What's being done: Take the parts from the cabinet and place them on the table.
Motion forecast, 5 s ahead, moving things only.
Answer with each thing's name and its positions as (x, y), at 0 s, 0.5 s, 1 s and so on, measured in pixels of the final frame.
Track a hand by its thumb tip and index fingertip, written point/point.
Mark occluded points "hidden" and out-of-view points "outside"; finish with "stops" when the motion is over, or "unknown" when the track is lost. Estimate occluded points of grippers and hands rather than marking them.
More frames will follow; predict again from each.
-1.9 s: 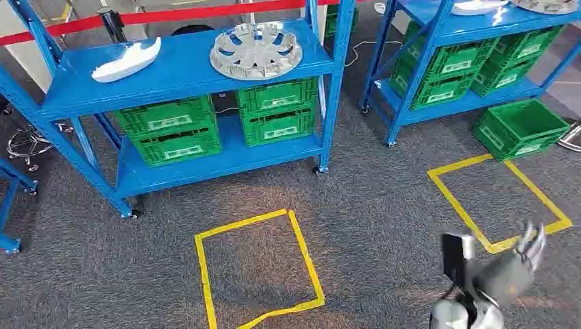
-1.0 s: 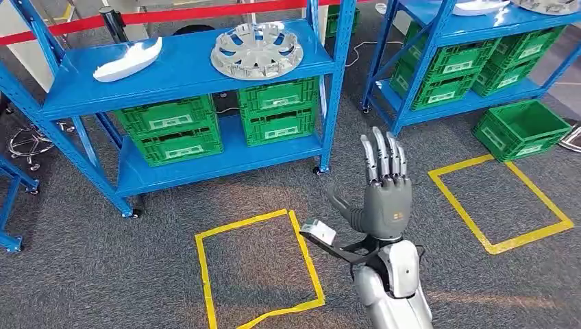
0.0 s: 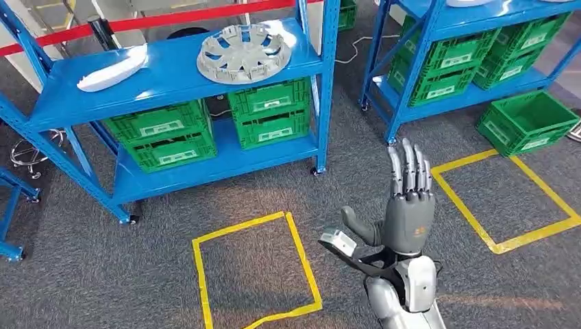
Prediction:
silver hubcap: (244, 55) (247, 57) (237, 64) (244, 71) (258, 78) (272, 86) (279, 91) (281, 99) (284, 106) (282, 121) (279, 135)
right robot hand: (345, 207)/(390, 147) (362, 210)/(412, 152) (365, 214)/(413, 155) (360, 221)/(407, 162) (360, 221)/(406, 161) (360, 221)/(405, 161) (363, 218)/(409, 159) (364, 219)/(409, 161) (363, 219)/(408, 160) (361, 219)/(406, 160) (359, 219)/(403, 159)

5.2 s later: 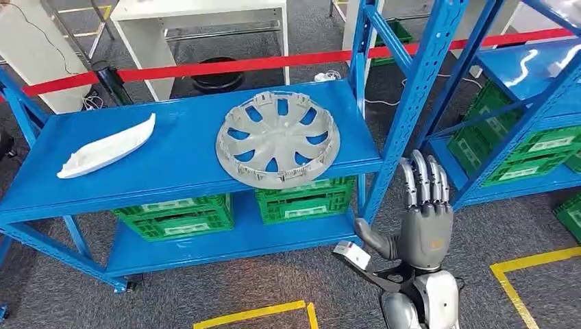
silver hubcap: (278, 141) (293, 153) (279, 164) (281, 164) stops
right robot hand: (358, 219)/(402, 159) (357, 220)/(396, 159) (346, 217)/(373, 154) (329, 212)/(348, 149) (246, 199)/(261, 136) (197, 219)/(203, 154) (194, 206)/(205, 148) (214, 205)/(224, 147) (229, 212)/(233, 157) (246, 218)/(248, 168) (265, 222)/(266, 176)

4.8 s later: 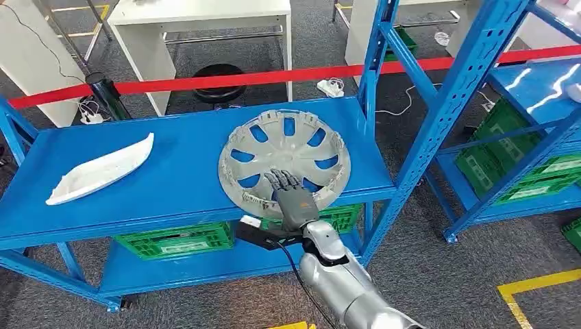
silver hubcap: (284, 164) (284, 164) (285, 164) (294, 164) (295, 163) (303, 156) (297, 142) (268, 104) (240, 86) (234, 83) (243, 91)
right robot hand: (263, 221)/(265, 174) (267, 225)/(268, 181) (272, 218)/(267, 190) (273, 216)/(270, 195) (273, 215)/(270, 194) (280, 211)/(276, 189) (276, 203)/(271, 181) (258, 191)/(252, 167) (243, 191)/(233, 166) (239, 191)/(230, 166) (245, 197)/(238, 172)

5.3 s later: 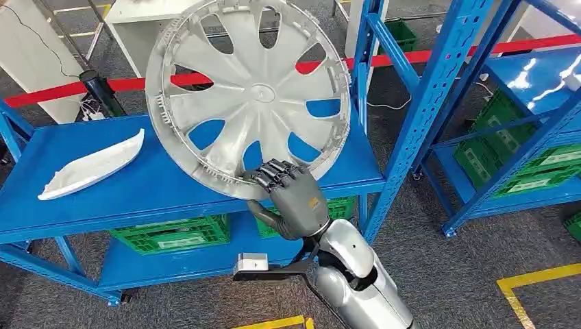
silver hubcap: (249, 96) (257, 96) (266, 94) (280, 91) (291, 99) (306, 96) (312, 96) (316, 98) (313, 103) stops
right robot hand: (249, 201)/(243, 175) (254, 199)/(249, 174) (259, 197)/(255, 171) (268, 194)/(266, 167) (278, 204)/(280, 177) (289, 202)/(289, 175) (292, 201)/(293, 175) (294, 203)/(295, 176) (292, 205)/(294, 178) stops

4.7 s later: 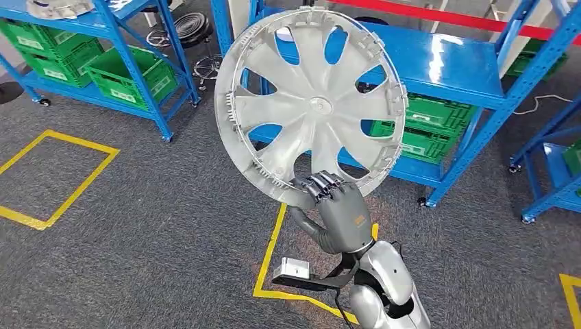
silver hubcap: (310, 106) (309, 105) (305, 105) (301, 106) (298, 108) (288, 103) (282, 104) (280, 101) (270, 95) (266, 95) (257, 95)
right robot hand: (290, 208)/(292, 182) (290, 207)/(291, 181) (288, 208)/(289, 181) (285, 208)/(286, 181) (284, 208)/(283, 181) (279, 206)/(275, 180) (274, 206)/(270, 180) (271, 203)/(266, 177) (264, 197)/(257, 173) (261, 198)/(253, 174) (257, 200)/(250, 174)

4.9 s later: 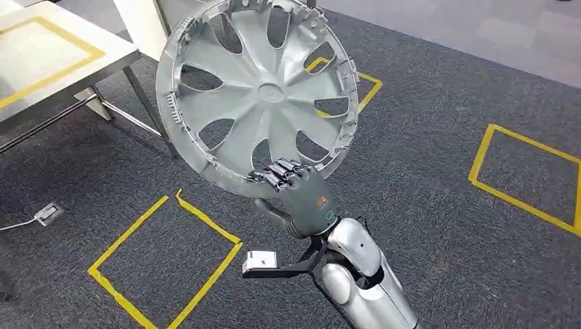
silver hubcap: (258, 95) (256, 95) (240, 98) (249, 104) (264, 95) (277, 88) (281, 88) stops
right robot hand: (257, 200)/(251, 175) (255, 199)/(249, 174) (248, 204)/(242, 176) (254, 208)/(249, 180) (265, 198)/(260, 170) (274, 189)/(270, 162) (276, 188)/(273, 162) (281, 190)/(278, 164) stops

